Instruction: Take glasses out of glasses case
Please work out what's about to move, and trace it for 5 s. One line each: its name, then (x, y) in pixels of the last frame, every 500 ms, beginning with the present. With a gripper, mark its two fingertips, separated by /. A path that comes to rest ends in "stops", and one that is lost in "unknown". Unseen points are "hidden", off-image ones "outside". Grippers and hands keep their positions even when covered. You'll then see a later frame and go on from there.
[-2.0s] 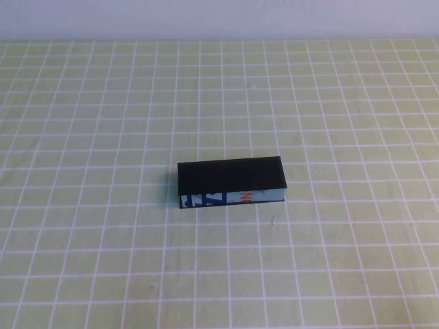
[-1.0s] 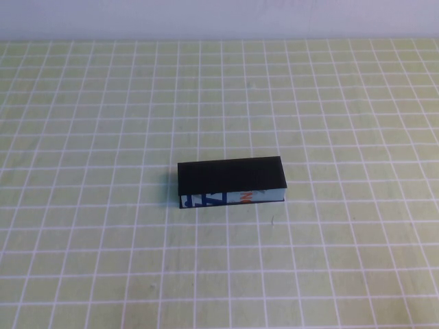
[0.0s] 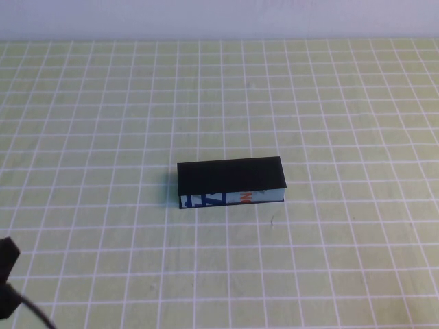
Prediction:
robot's left gripper: (10, 251)/(10, 251) (106, 188)/(106, 188) (147, 147)/(147, 147) (175, 121)/(175, 121) (212, 134)/(212, 134) (211, 156)/(211, 156) (211, 158)/(211, 158) (211, 161)/(211, 161) (212, 163)/(212, 163) stops
robot's right gripper: outside outside outside outside (421, 212)/(421, 212) (305, 206)/(305, 206) (255, 202)/(259, 187) (245, 201)/(248, 179) (239, 197)/(241, 175) (242, 188)/(243, 172) (240, 176)/(240, 173)

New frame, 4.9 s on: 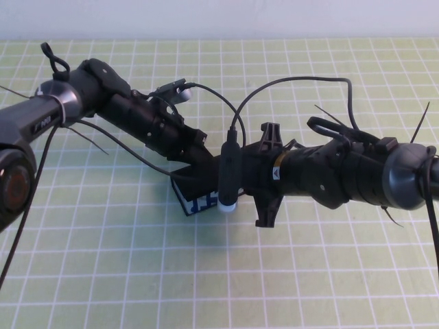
black glasses case with blue printed sides: (226, 178) (219, 172) (219, 170) (219, 169) (219, 168) (219, 167) (219, 167) (219, 167) (219, 164) (219, 160) (219, 157)
robot's left gripper: (212, 166)/(212, 166) (204, 153)/(204, 153) (175, 99)/(175, 99) (185, 175)/(185, 175) (193, 176)/(193, 176) (193, 168)/(193, 168) (193, 167)/(193, 167) stops
robot's right gripper: (241, 180)/(241, 174) (235, 165)/(235, 163) (228, 151)/(228, 151) (227, 152)/(227, 151) (227, 152)/(227, 152) (227, 152)/(227, 152) (227, 152)/(227, 152) (226, 151)/(226, 151) (216, 135)/(223, 120) (205, 170)/(205, 170) (222, 125)/(222, 125)

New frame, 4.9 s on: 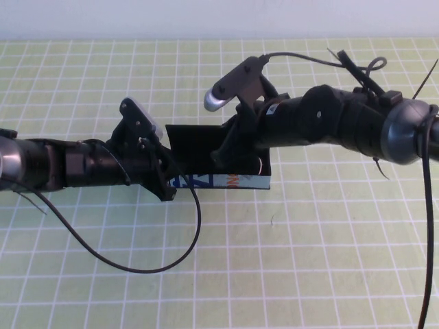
black-framed glasses: (224, 166) (224, 167) (224, 167) (224, 168) (224, 168) (224, 168) (224, 168) (224, 167) (224, 165) (235, 147) (276, 160)
robot's left gripper: (194, 164)/(194, 164) (194, 164)/(194, 164) (196, 165)/(196, 165) (190, 138)/(190, 138) (184, 125)/(184, 125) (183, 126)/(183, 126) (183, 127)/(183, 127) (183, 131)/(183, 131) (185, 131)/(185, 131) (186, 127)/(186, 127) (162, 89)/(162, 89)
robot's right gripper: (223, 132)/(223, 132) (217, 126)/(217, 126) (220, 133)/(220, 133) (219, 136)/(220, 135) (229, 164)/(231, 158) (222, 169)/(223, 153) (218, 170)/(219, 153) (221, 175)/(221, 158) (219, 171)/(219, 166) (222, 151)/(223, 148) (272, 93)/(275, 90)

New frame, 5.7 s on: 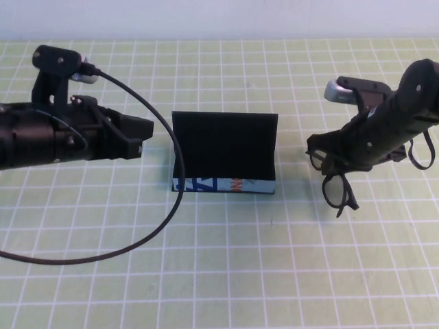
robot's left gripper: (150, 128)/(150, 128) (148, 117)/(148, 117) (84, 58)/(84, 58) outside outside outside outside outside outside outside (3, 312)/(3, 312)
robot's right gripper: (325, 171)/(328, 171) (319, 183)/(338, 185) (391, 192)/(400, 192) outside outside outside outside outside stops

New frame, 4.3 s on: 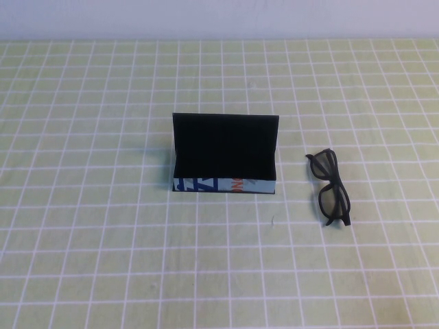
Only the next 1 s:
robot's left gripper: outside (4, 312)/(4, 312) (3, 312)/(3, 312)

